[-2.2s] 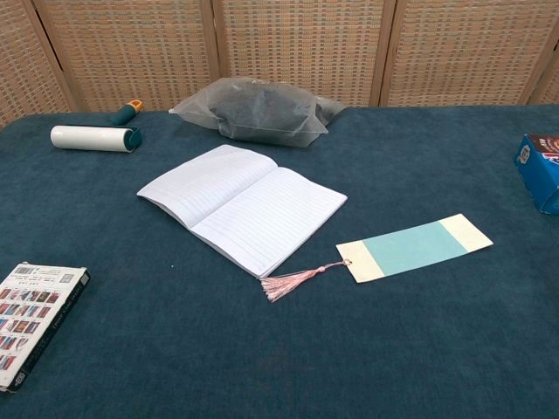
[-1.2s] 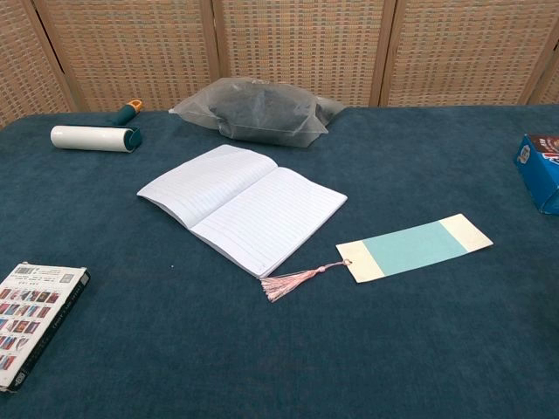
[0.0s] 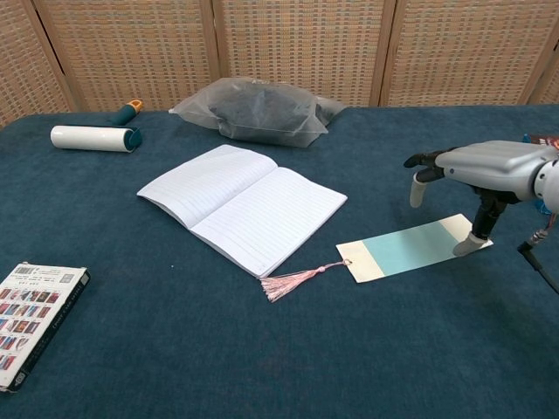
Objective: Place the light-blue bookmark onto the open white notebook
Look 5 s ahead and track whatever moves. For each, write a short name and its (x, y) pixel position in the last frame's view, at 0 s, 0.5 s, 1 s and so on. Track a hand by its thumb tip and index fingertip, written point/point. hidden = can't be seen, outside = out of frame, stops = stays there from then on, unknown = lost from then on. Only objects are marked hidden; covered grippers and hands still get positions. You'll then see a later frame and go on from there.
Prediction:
light-blue bookmark with pink tassel: (413, 247) (413, 247) (413, 247) (414, 248) (412, 251) (407, 241) (379, 218) (333, 204) (298, 203) (274, 205) (271, 204)
five-fingered robot hand: (455, 252)/(415, 205) (450, 261)/(412, 219) (447, 267)/(408, 224) (443, 269)/(406, 228) (440, 270)/(405, 230) (433, 258)/(398, 220) (405, 232)/(371, 197) (361, 217)/(328, 184) (326, 213)/(292, 183) (302, 211)/(267, 186) (299, 209)/(266, 187)

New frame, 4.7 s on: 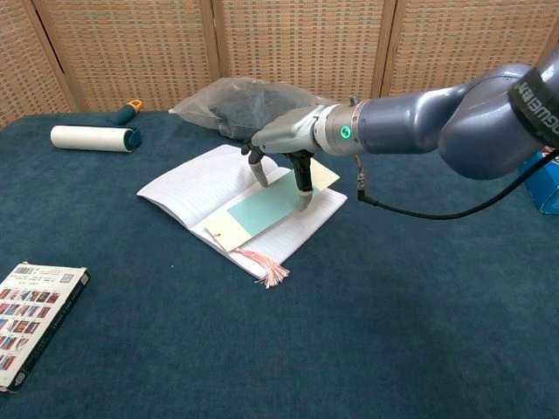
light-blue bookmark with pink tassel: (271, 204) (272, 203) (259, 200) (252, 196) (254, 197) (249, 199) stops
five-fingered robot hand: (300, 209)/(266, 185) (299, 209)/(266, 188) (287, 205)/(255, 183) (279, 201)/(247, 180) (282, 203)/(251, 182) (274, 195)/(227, 161) (257, 179)/(228, 168) (254, 161)/(235, 173) (265, 181)/(247, 192) (262, 189)/(245, 201) (262, 196)/(245, 206)

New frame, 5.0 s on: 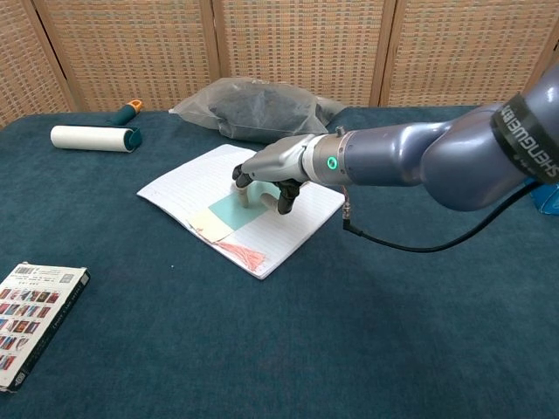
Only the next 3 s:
five-fingered robot hand: (262, 196)/(245, 206) (262, 197)/(247, 208) (259, 201)/(244, 212) (259, 200)/(245, 211) (260, 200)/(246, 210) (262, 186)/(231, 176) (348, 188)/(290, 126)

